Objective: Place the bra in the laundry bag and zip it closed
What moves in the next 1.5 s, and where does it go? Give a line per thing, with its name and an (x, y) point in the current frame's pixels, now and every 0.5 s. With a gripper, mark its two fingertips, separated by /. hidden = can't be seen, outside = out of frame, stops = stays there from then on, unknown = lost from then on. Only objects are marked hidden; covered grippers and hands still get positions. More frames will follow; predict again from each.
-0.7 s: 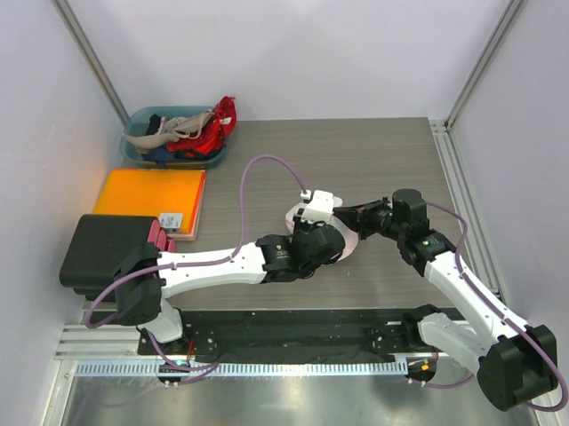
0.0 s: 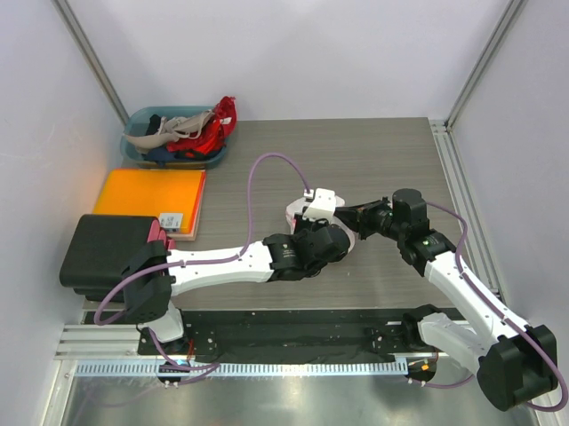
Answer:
white mesh laundry bag: (320, 227) (314, 227) (303, 228) (296, 225)
robot's left gripper: (309, 220)/(310, 220) (290, 215)/(290, 215) (271, 220)/(272, 220) (248, 218)/(279, 223)
robot's right gripper: (333, 211)/(333, 211) (331, 210)/(331, 211) (321, 210)/(321, 210) (312, 203)/(326, 211)

